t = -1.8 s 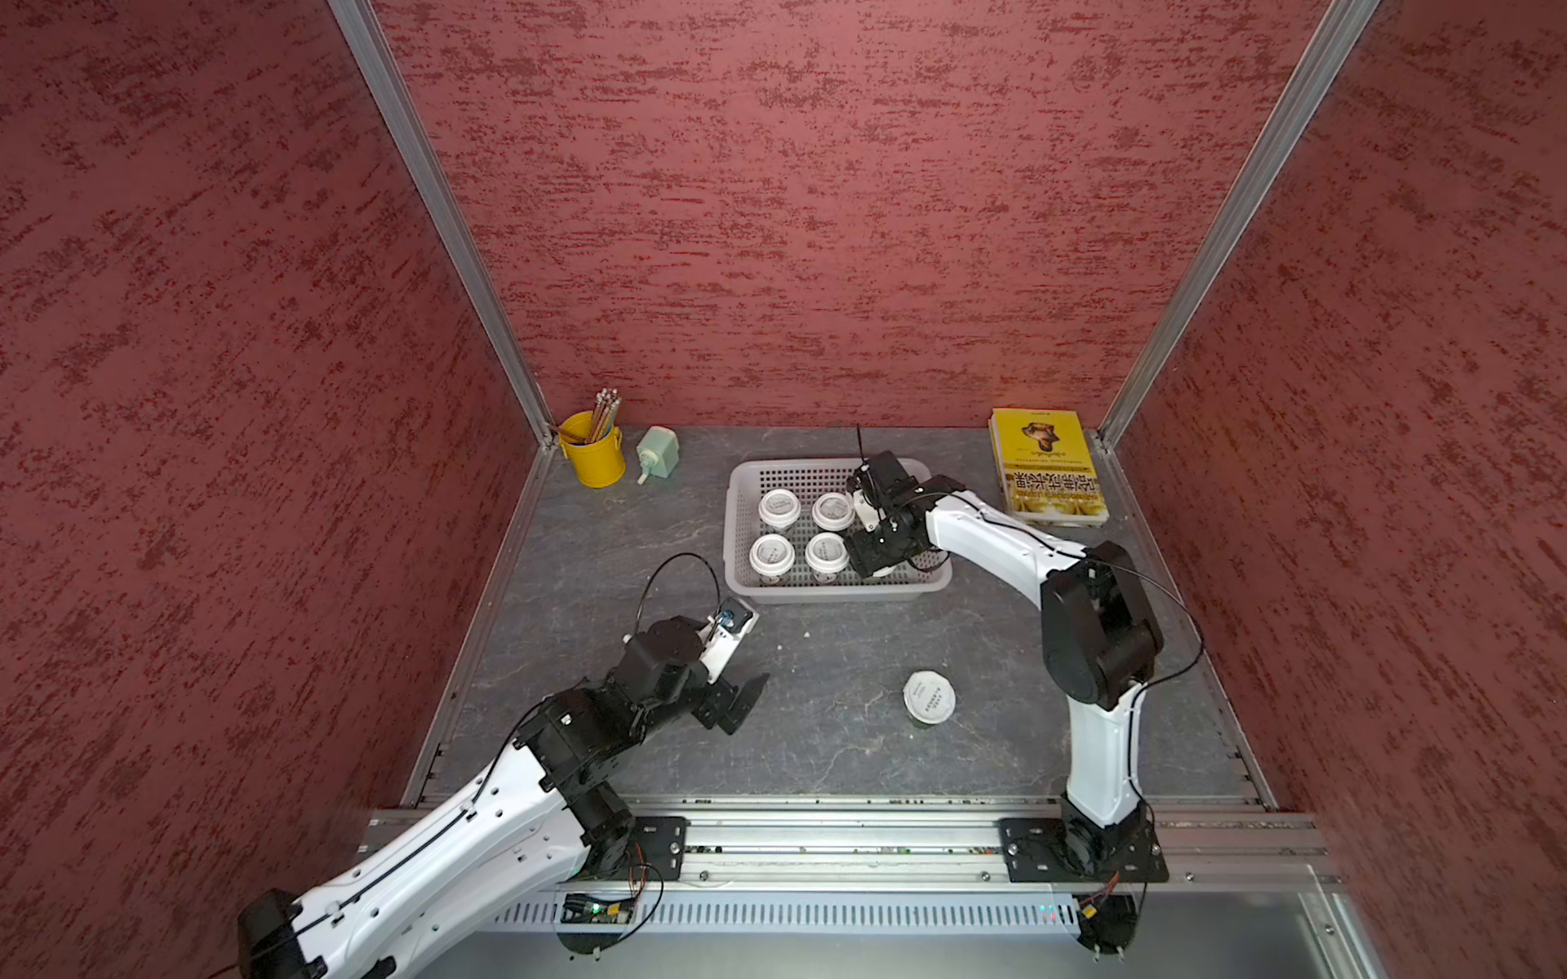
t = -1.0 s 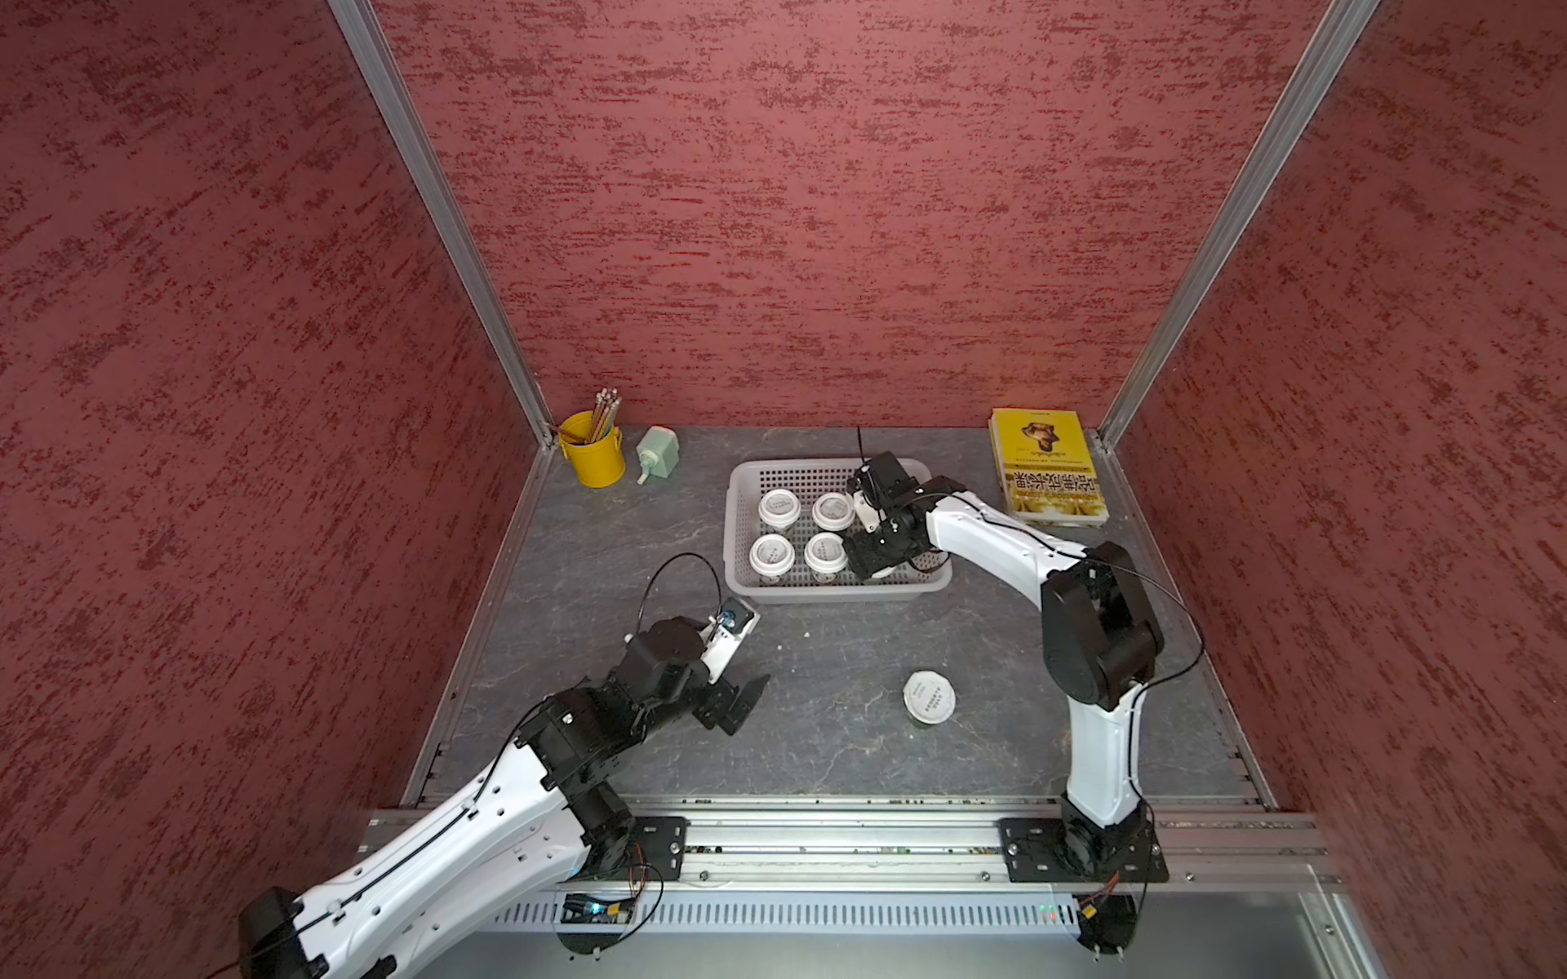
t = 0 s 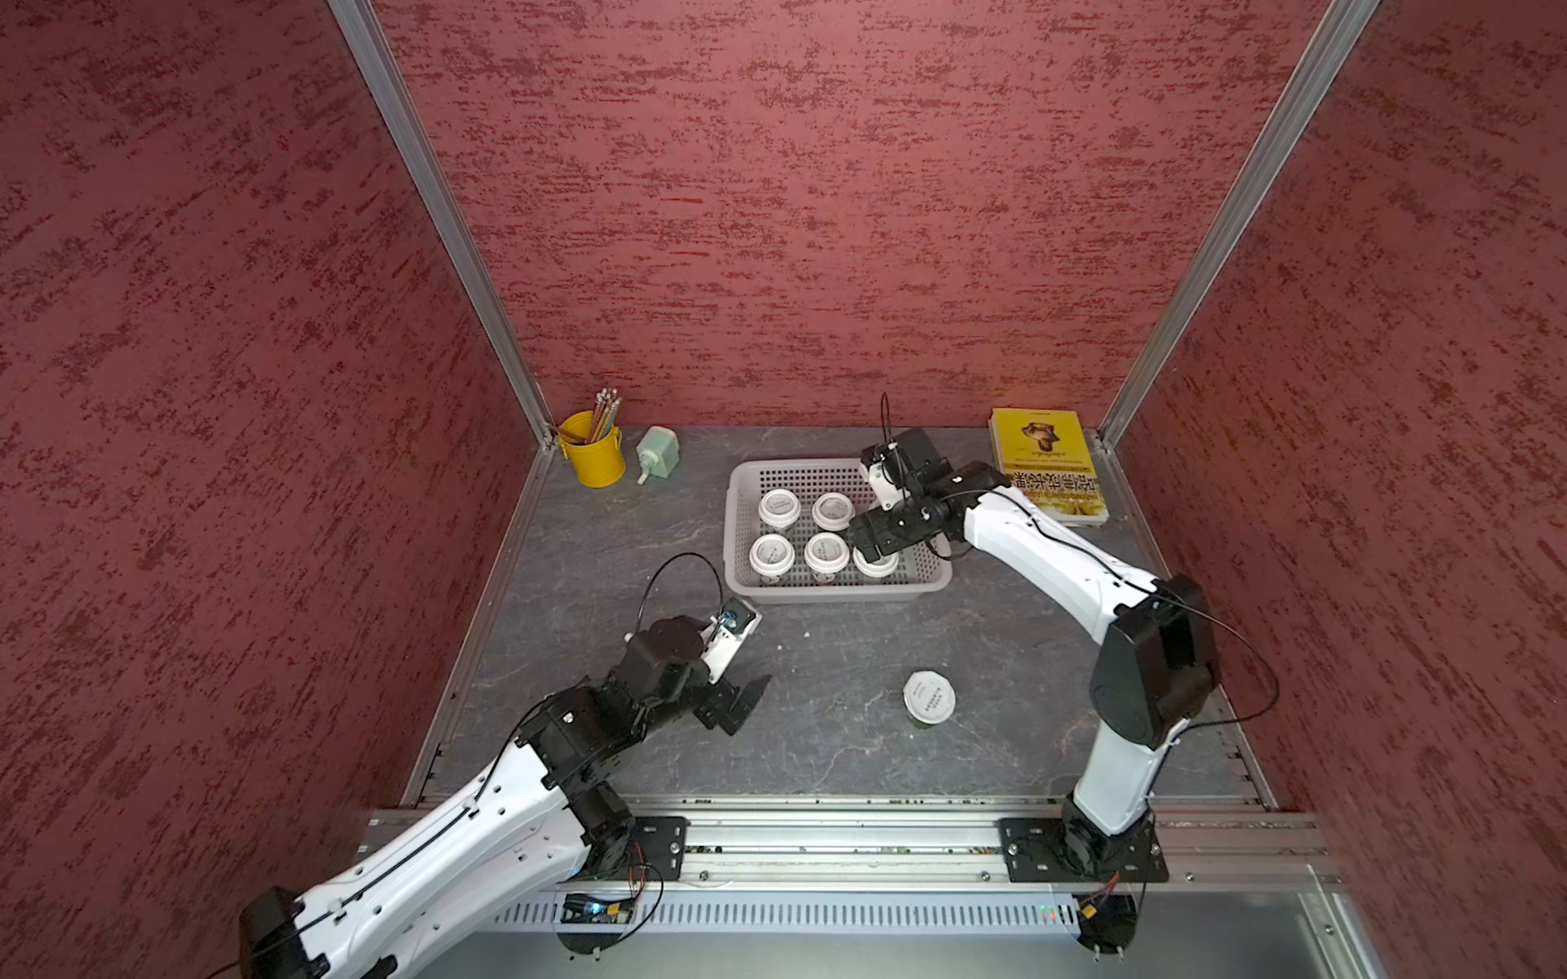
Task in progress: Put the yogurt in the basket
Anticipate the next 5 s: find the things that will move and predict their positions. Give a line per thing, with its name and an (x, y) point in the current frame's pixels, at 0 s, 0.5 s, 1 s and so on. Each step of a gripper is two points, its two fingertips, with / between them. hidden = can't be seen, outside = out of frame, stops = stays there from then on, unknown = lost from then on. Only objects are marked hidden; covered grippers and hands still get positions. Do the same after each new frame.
white yogurt cup with printed lid: (928, 698) (928, 698) (928, 698) (928, 698) (928, 698) (928, 698) (928, 696) (930, 687) (932, 677) hidden (928, 548)
robot's left gripper: (718, 630)/(767, 679) (740, 633)/(784, 687) (773, 651)/(803, 719) (781, 661)/(808, 731) stops
robot's right gripper: (860, 541)/(909, 520) (895, 581)/(950, 556) (905, 681)/(962, 655) (897, 694)/(955, 673) (899, 703)/(957, 683) (897, 702)/(953, 683) (900, 705)/(954, 688) (906, 704)/(951, 690) (907, 693)/(950, 678) (907, 622)/(952, 605) (911, 565)/(955, 547)

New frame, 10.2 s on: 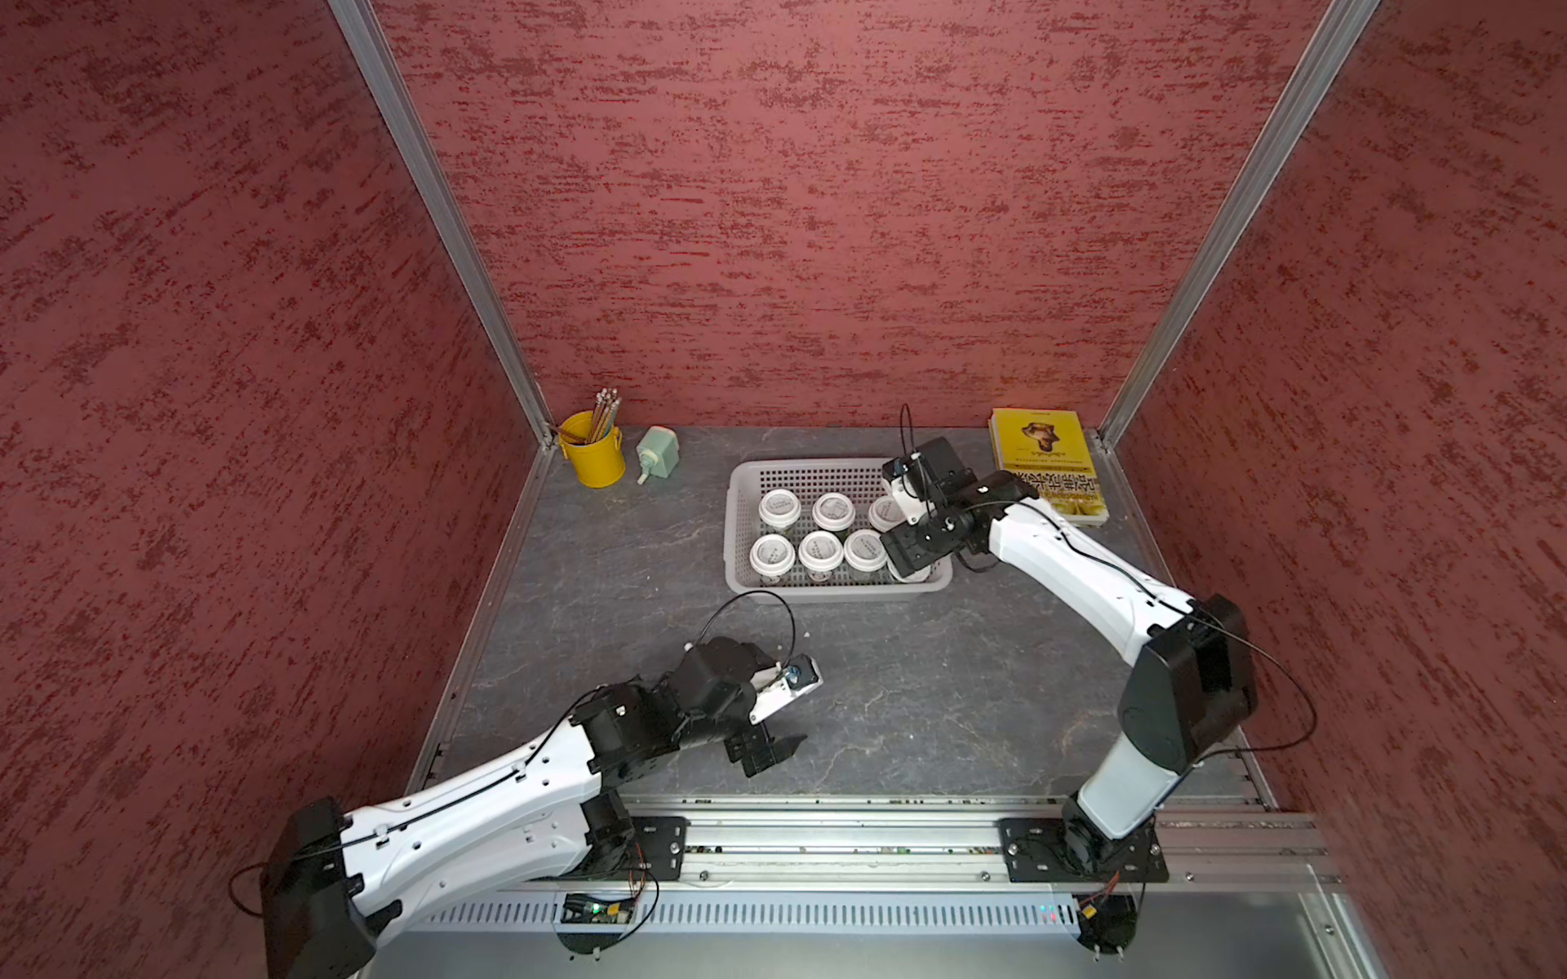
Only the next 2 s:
robot's left gripper: (778, 669)/(803, 738) (725, 570)/(782, 617) (576, 587)/(643, 578) (605, 561)/(665, 556) (607, 542)/(665, 538)
robot's right gripper: (895, 554)/(939, 530) (930, 504)/(994, 483) (999, 556)/(1065, 556) (1013, 545)/(1075, 552) (1006, 538)/(1065, 543)

